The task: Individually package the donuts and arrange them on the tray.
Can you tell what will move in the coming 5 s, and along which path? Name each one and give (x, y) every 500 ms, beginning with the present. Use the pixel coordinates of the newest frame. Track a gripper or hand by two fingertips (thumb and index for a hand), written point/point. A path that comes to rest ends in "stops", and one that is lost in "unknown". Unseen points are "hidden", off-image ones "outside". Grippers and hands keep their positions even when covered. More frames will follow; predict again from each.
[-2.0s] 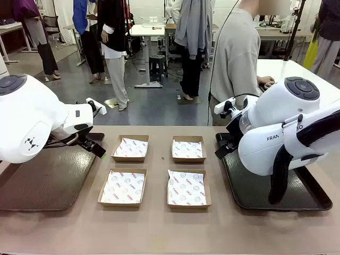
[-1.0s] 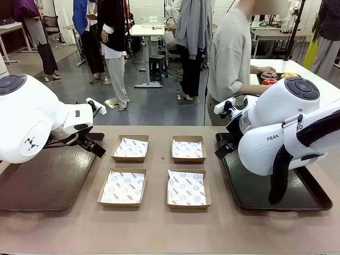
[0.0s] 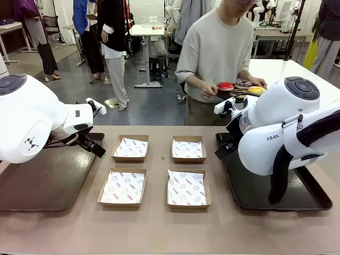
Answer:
small black serving tray: (241, 92) (204, 88) (181, 93) (166, 99) (158, 104) (154, 107) (153, 107) (159, 104) (166, 103) (168, 101) (169, 100)
red glazed donut: (225, 87) (190, 81) (171, 83) (158, 87) (148, 92) (142, 95) (140, 95) (147, 93) (154, 91) (156, 90) (157, 90)
purple donut with white drizzle: (244, 84) (212, 82) (194, 86) (182, 90) (175, 94) (170, 97) (169, 96) (174, 94) (181, 93) (183, 92) (184, 91)
chocolate sprinkle donut: (239, 94) (196, 89) (169, 91) (152, 97) (144, 103) (139, 108) (138, 107) (144, 104) (151, 103) (154, 101) (155, 101)
yellow sprinkle donut: (257, 91) (218, 89) (193, 94) (178, 100) (173, 106) (169, 109) (168, 108) (174, 105) (180, 104) (183, 103) (184, 102)
hand on the left: (218, 88)/(216, 95) (176, 82)/(174, 87) (153, 84)/(149, 87) (137, 88)/(132, 91) (125, 94)/(120, 97) (118, 99)/(114, 103) (116, 99)/(113, 103) (123, 97)/(119, 100) (131, 95)/(127, 99) (133, 94)/(130, 97) (134, 94)/(132, 97)
hand on the right: (260, 86)/(266, 87) (228, 86)/(233, 88) (211, 92)/(216, 94) (201, 98)/(206, 100) (196, 101)/(202, 104) (191, 104)/(197, 106) (190, 103)/(196, 106) (196, 101)/(201, 103) (202, 99)/(207, 102) (203, 98)/(209, 100) (204, 98)/(209, 99)
robot's left gripper: (103, 156)/(86, 145) (99, 154)/(82, 142) (66, 158)/(49, 144) (58, 160)/(41, 147) (64, 156)/(48, 151) (49, 127)/(49, 146) (18, 122)/(24, 145) (19, 132)/(23, 155) stops
robot's right gripper: (235, 144)/(217, 156) (235, 143)/(217, 156) (250, 147)/(231, 161) (256, 149)/(236, 163) (252, 147)/(232, 152) (271, 126)/(269, 109) (302, 160)/(311, 140) (310, 173)/(317, 154) stops

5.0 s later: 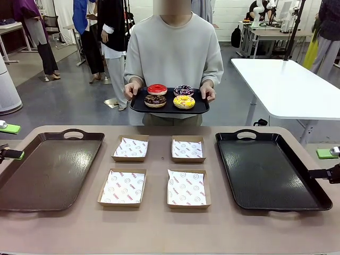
robot's right gripper: (309, 174)/(316, 155) (284, 136)/(279, 115) (233, 130)/(211, 121) (228, 130)/(204, 128) (228, 130)/(204, 128) (225, 136)/(202, 133) (215, 140)/(193, 139) (215, 143)/(194, 143) (216, 145)/(195, 145) (210, 147)/(196, 147) (206, 149)/(198, 148)

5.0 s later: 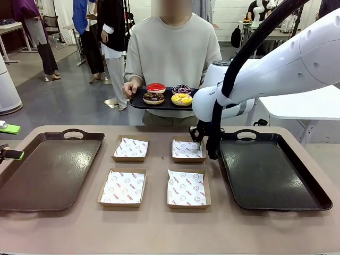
small black serving tray: (167, 99) (167, 99) (167, 99) (167, 99) (167, 100) (167, 103) (167, 103) (166, 104) (166, 104) (165, 104) (160, 103)
red glazed donut: (156, 89) (156, 89) (156, 89) (156, 89) (155, 90) (155, 90) (152, 83) (163, 86) (183, 110) (180, 117) (180, 117)
purple donut with white drizzle: (181, 90) (181, 90) (181, 90) (181, 90) (180, 91) (181, 93) (180, 93) (180, 93) (180, 93) (178, 94) (174, 93)
chocolate sprinkle donut: (154, 98) (154, 99) (154, 99) (154, 100) (153, 101) (153, 104) (153, 104) (153, 105) (152, 105) (151, 105) (146, 103)
yellow sprinkle donut: (182, 99) (182, 99) (182, 99) (181, 100) (181, 101) (181, 103) (181, 104) (181, 104) (180, 103) (180, 103) (175, 102)
paper-lined cardboard box: (189, 149) (188, 143) (188, 137) (185, 121) (183, 117) stops
hand on the left: (134, 92)/(131, 96) (134, 92)/(131, 96) (134, 92)/(131, 96) (135, 91)/(130, 96) (155, 84)/(146, 89) (163, 86)/(157, 92) (160, 79)/(155, 86) (172, 80)/(166, 89) (188, 99)/(186, 109) (169, 91)/(165, 97) (125, 97)/(118, 105)
robot's right gripper: (206, 149)/(198, 148) (203, 148)/(203, 148) (204, 137)/(204, 137) (202, 114)/(202, 114) stops

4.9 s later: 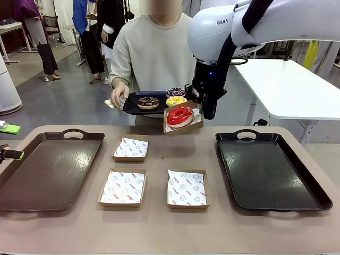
small black serving tray: (161, 103) (155, 101) (155, 101) (160, 100) (165, 99) (166, 99) stops
red glazed donut: (180, 117) (180, 117) (207, 113) (235, 120) (251, 133) (249, 137) (248, 137) (244, 140) (241, 142) (237, 143) (235, 146)
purple donut with white drizzle: (175, 94) (169, 93) (170, 93) (174, 92) (178, 91) stops
chocolate sprinkle donut: (148, 103) (141, 101) (141, 101) (145, 100) (150, 99) (152, 99) stops
yellow sprinkle donut: (176, 102) (169, 101) (170, 101) (174, 100) (179, 100) stops
paper-lined cardboard box: (183, 118) (183, 118) (213, 114) (242, 121) (257, 134) (256, 138) (255, 138) (251, 140) (247, 142) (243, 144) (241, 145)
hand on the left: (126, 97)/(119, 106) (122, 99)/(116, 101) (123, 98)/(117, 100) (127, 97)/(121, 99) (132, 95)/(126, 97) (133, 95)/(128, 97) stops
robot's left gripper: (19, 133)/(23, 155) (20, 133)/(23, 156) (37, 121)/(31, 140) (81, 114)/(63, 124) (107, 126)/(86, 125) (117, 138)/(98, 133) (125, 139)/(105, 136) (125, 140)/(105, 137) (123, 142)/(102, 141) (123, 145)/(101, 145) (124, 147)/(103, 148)
robot's right gripper: (201, 112)/(201, 112) (201, 112)/(201, 112) (220, 107)/(220, 107) (270, 113)/(270, 113) (275, 131)/(275, 131) (273, 135)/(273, 135) (273, 134)/(273, 134) (273, 134)/(273, 134) (264, 138)/(264, 138) (257, 139)/(257, 139) (255, 142)/(255, 142)

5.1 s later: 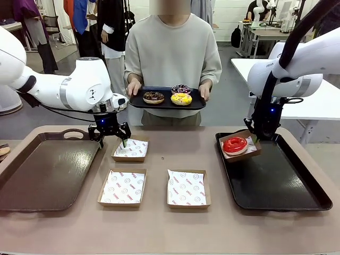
purple donut with white drizzle: (181, 90) (181, 91) (182, 90) (182, 90) (182, 91) (182, 91) (181, 89) (181, 89) (181, 90) (178, 89) (165, 82)
paper-lined cardboard box: (131, 148) (131, 148) (131, 148) (131, 148) (130, 148) (130, 148) (133, 137) (135, 119) (135, 115) stops
hand on the left: (134, 94)/(130, 96) (135, 95)/(130, 97) (136, 95)/(131, 97) (137, 95)/(131, 97) (136, 95)/(131, 97) (135, 95)/(131, 97) (136, 93)/(130, 93) (142, 87)/(138, 89) (173, 83)/(179, 81) (178, 91)/(186, 90) (172, 80)/(169, 80)
robot's left gripper: (125, 147)/(103, 148) (126, 146)/(105, 146) (126, 147)/(106, 147) (124, 148)/(110, 148) (119, 149)/(116, 149) (118, 148)/(118, 148) (119, 134)/(119, 134) (120, 114)/(120, 114) stops
robot's right gripper: (255, 142)/(255, 142) (255, 142)/(255, 142) (255, 143)/(255, 143) (258, 144)/(251, 143) (265, 143)/(246, 141) (268, 142)/(245, 139) (283, 139)/(262, 125) outside/(332, 107) outside (335, 150)/(336, 124) (338, 150)/(339, 124)

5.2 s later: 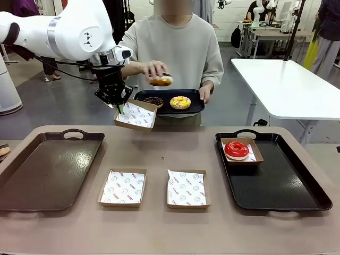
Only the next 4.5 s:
small black serving tray: (167, 102) (168, 103) (169, 104) (166, 103) (161, 102) (160, 101) (163, 99) (167, 99) (169, 98) (171, 98)
purple donut with white drizzle: (160, 80) (142, 115) (139, 118) (139, 118) (139, 118) (135, 114) (112, 115) (78, 120) (66, 131) (67, 131)
chocolate sprinkle donut: (153, 103) (155, 104) (155, 105) (151, 103) (147, 101) (146, 101) (148, 99) (153, 98) (156, 97) (157, 98)
paper-lined cardboard box: (135, 115) (135, 116) (136, 117) (136, 117) (136, 117) (132, 113) (108, 113) (73, 118) (62, 129) (63, 129)
hand on the left: (169, 75)/(161, 76) (157, 109)/(143, 115) (150, 98)/(137, 104) (138, 90)/(129, 94) (129, 93)/(123, 96) (126, 93)/(121, 95) (128, 93)/(123, 95) (133, 94)/(129, 97) (135, 92)/(132, 96) (136, 92)/(133, 97)
robot's left gripper: (121, 112)/(121, 112) (121, 112)/(121, 112) (121, 113)/(121, 113) (121, 113)/(121, 113) (121, 113)/(121, 113) (120, 112)/(120, 112) (89, 103)/(88, 103) (58, 115)/(57, 115) (48, 124)/(47, 124) (48, 124)/(48, 124)
robot's right gripper: (337, 149)/(339, 124) (338, 149)/(339, 124) (337, 149)/(339, 124) (338, 149)/(339, 124) (337, 149)/(339, 124) (335, 148)/(335, 122) (302, 129)/(289, 107) (259, 135)/(237, 120) (237, 155)/(212, 145) (236, 157)/(211, 147)

